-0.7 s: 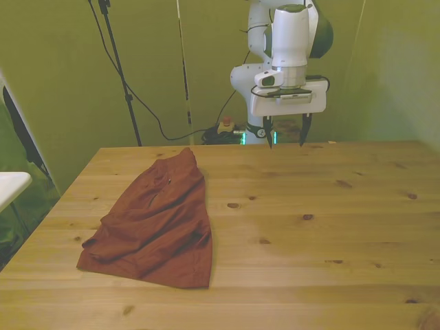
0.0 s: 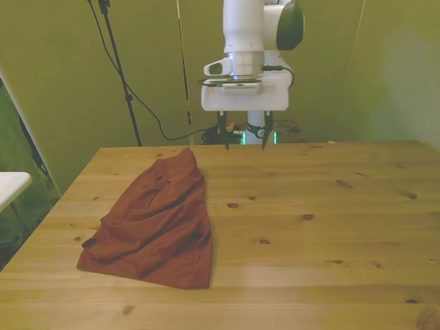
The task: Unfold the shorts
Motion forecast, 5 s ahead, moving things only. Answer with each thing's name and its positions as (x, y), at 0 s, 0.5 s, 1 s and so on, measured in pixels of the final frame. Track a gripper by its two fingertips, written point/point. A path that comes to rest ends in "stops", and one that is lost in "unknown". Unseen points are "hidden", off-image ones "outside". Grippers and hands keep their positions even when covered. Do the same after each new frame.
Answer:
rust-red shorts: (157, 228) (157, 228) (157, 228) (157, 228) (157, 228) (157, 228) (159, 228) (161, 228) (164, 228) (188, 235) (192, 236)
gripper: (228, 148)/(260, 149) (153, 165)/(181, 171) (113, 196)/(132, 206) (107, 215)/(121, 227) (111, 227)/(123, 240) (113, 230)/(120, 238) (116, 234)/(119, 237) (117, 224)/(117, 224) (192, 199)/(192, 199) (284, 211)/(284, 211) (298, 218)/(298, 218)

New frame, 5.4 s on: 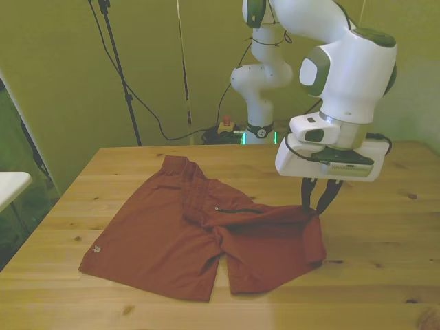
rust-red shorts: (196, 236) (195, 236) (195, 236) (195, 236) (195, 236) (195, 236) (195, 235) (196, 234) (206, 231) (230, 226) (237, 224)
gripper: (307, 207)/(317, 207) (238, 174)/(263, 174) (179, 201)/(214, 200) (174, 217)/(207, 212) (179, 221)/(211, 215) (186, 220)/(213, 215) (193, 218)/(207, 215) (212, 202)/(214, 201) (270, 170)/(270, 170) (286, 161)/(286, 161) (288, 159)/(288, 159)

